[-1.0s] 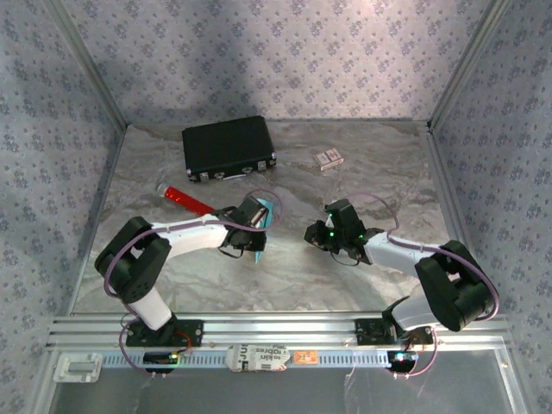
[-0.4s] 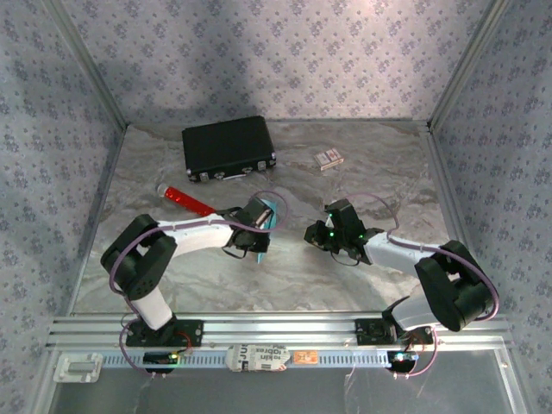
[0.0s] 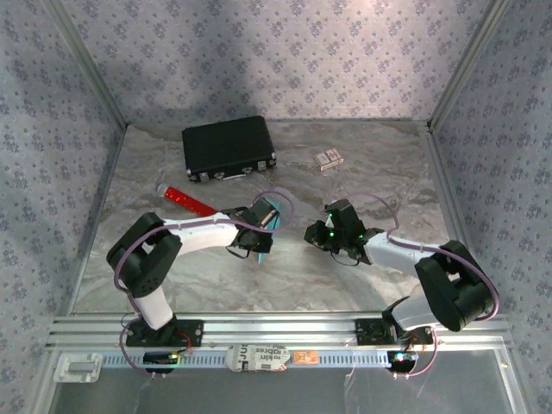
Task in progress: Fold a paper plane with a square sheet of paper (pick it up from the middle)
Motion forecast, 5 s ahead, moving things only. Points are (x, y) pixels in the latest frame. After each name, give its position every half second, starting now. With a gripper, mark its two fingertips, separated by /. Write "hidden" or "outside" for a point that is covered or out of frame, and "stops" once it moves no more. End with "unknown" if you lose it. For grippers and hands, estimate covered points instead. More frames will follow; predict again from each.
robot's left gripper: (261, 244)/(265, 245) (264, 244)/(270, 245) (264, 244)/(272, 245) (261, 247)/(270, 247) (260, 237)/(271, 236) (247, 238)/(258, 235) (252, 237)/(262, 233) (253, 241)/(262, 238) (258, 239)/(263, 237) (262, 241)/(266, 239) (272, 237)/(273, 237)
robot's right gripper: (305, 236)/(307, 237) (310, 235)/(312, 236) (318, 236)/(320, 237) (318, 236)/(321, 237) (319, 237)/(322, 239) (315, 237)/(318, 238) (313, 236)/(316, 238) (309, 236)/(312, 238) (302, 234)/(305, 235) stops

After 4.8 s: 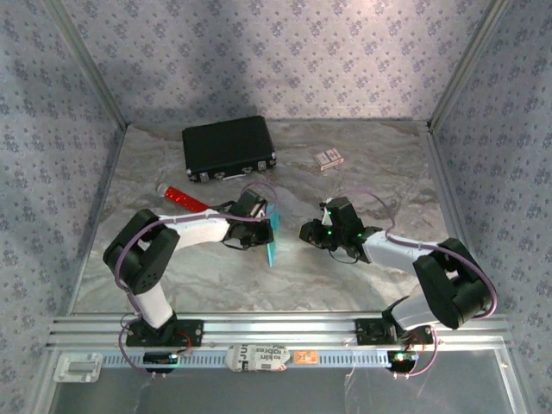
robot's left gripper: (269, 240)/(271, 239) (267, 238)/(267, 238) (264, 243)/(266, 243) (263, 244)/(267, 244) (262, 246)/(267, 246) (262, 246)/(271, 246) (262, 245)/(274, 246) (261, 244)/(274, 245) (259, 230)/(277, 229) (172, 205)/(203, 198) (149, 209)/(179, 203)
robot's right gripper: (299, 234)/(302, 236) (303, 234)/(306, 236) (304, 234)/(308, 235) (304, 234)/(308, 235) (304, 234)/(308, 236) (306, 235)/(309, 236) (313, 236)/(316, 238) (319, 234)/(322, 236) (329, 230)/(336, 234) (368, 199)/(398, 204) (368, 200)/(396, 201)

